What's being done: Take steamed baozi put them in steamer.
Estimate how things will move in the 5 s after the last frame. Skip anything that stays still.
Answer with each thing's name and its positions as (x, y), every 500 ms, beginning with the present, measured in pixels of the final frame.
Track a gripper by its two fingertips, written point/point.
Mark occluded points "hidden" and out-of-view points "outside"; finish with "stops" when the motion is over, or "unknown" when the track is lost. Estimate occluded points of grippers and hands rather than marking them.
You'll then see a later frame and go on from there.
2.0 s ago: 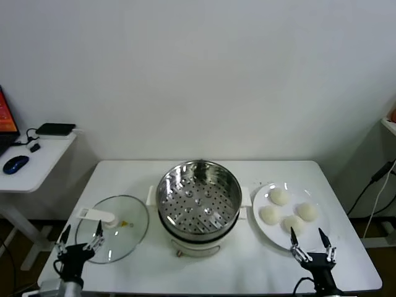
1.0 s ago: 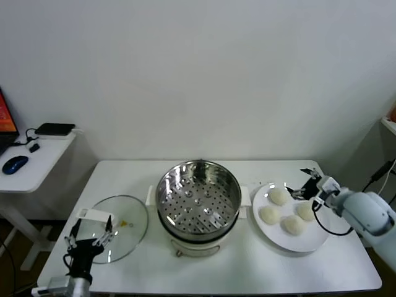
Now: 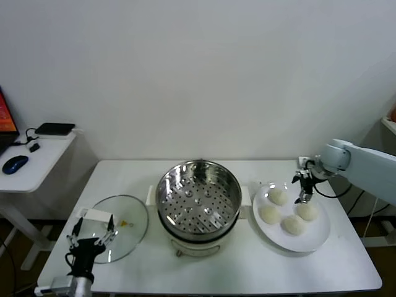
white baozi: (278, 196) (278, 196) (278, 196) (278, 190) (277, 184) (256, 172) (219, 170) (202, 179) (197, 182) stops
robot's left gripper: (81, 215)/(110, 212) (80, 216)/(110, 213) (80, 218)/(110, 216) (81, 218)/(110, 216) (78, 219)/(108, 216) (80, 218)/(110, 216) (80, 217)/(110, 215) (79, 219)/(108, 217) (77, 220)/(107, 218) stops
robot's right gripper: (293, 181)/(294, 200) (282, 179)/(284, 197) (280, 184)/(282, 202) (279, 187)/(281, 201) (279, 180)/(282, 194) (249, 153)/(258, 169) (205, 168)/(221, 179) (190, 174)/(207, 180) (189, 178)/(206, 183) (194, 171)/(216, 179) (247, 161)/(264, 179)

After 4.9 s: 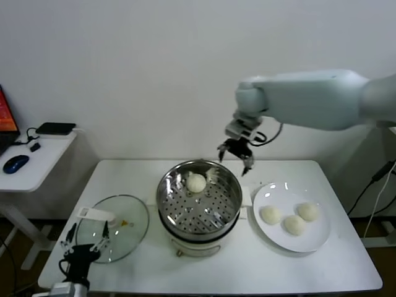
white baozi: (270, 215) (270, 215) (270, 215) (270, 215) (269, 212) (268, 190) (225, 174) (191, 172) (178, 192) (178, 200) (178, 200)
robot's right gripper: (233, 159)/(252, 176) (278, 184)/(288, 206) (279, 200)/(284, 222) (274, 201)/(277, 222) (272, 203)/(274, 218) (268, 177)/(272, 192) (228, 149)/(234, 167) (189, 164)/(191, 181) (182, 182)/(184, 198) (182, 182)/(184, 205) (221, 164)/(226, 187)

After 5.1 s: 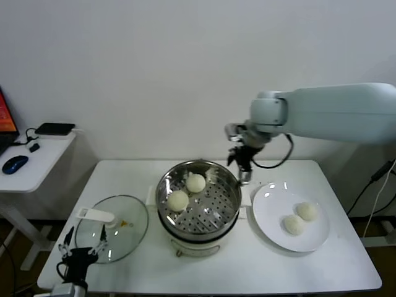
white baozi: (294, 225) (294, 225) (294, 225) (294, 225) (294, 223) (285, 209) (253, 179) (228, 197) (202, 216) (196, 219) (196, 218)
robot's right gripper: (235, 165)/(242, 187) (288, 186)/(297, 209) (300, 202)/(308, 225) (295, 212)/(301, 234) (295, 214)/(300, 233) (288, 201)/(294, 218) (245, 163)/(257, 181) (207, 185)/(227, 196) (192, 210)/(212, 216) (187, 208)/(213, 215) (243, 169)/(265, 185)

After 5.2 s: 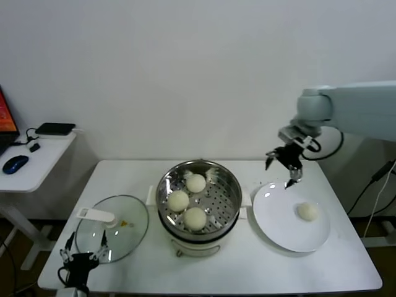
white baozi: (307, 211) (307, 211) (307, 211) (307, 211) (307, 211) (304, 207) (295, 195) (286, 183) (255, 173) (232, 176) (226, 186)
robot's right gripper: (267, 167)/(285, 187) (307, 184)/(318, 206) (312, 195)/(321, 216) (307, 196)/(315, 216) (306, 198)/(313, 217) (306, 199)/(312, 215) (308, 195)/(314, 211) (297, 179)/(304, 195) (261, 158)/(267, 176) (223, 167)/(228, 184) (219, 182)/(224, 199)

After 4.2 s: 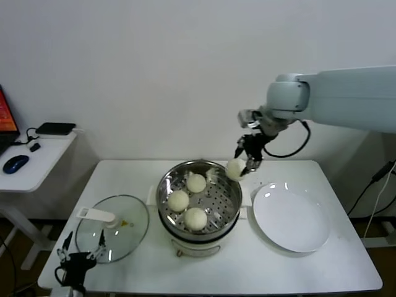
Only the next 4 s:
white baozi: (236, 170) (230, 180) (223, 191) (218, 199) stops
robot's left gripper: (71, 229)/(102, 227) (69, 231)/(100, 228) (70, 231)/(100, 229) (70, 231)/(100, 228) (69, 232)/(100, 230) (74, 228)/(104, 227) (77, 230)/(107, 229) stops
robot's right gripper: (242, 156)/(247, 174) (220, 175)/(225, 192) (220, 186)/(225, 202) (218, 182)/(225, 204) (226, 145)/(227, 169) (240, 128)/(228, 151) (238, 138)/(221, 159) (254, 180)/(232, 193) (274, 243)/(251, 249)

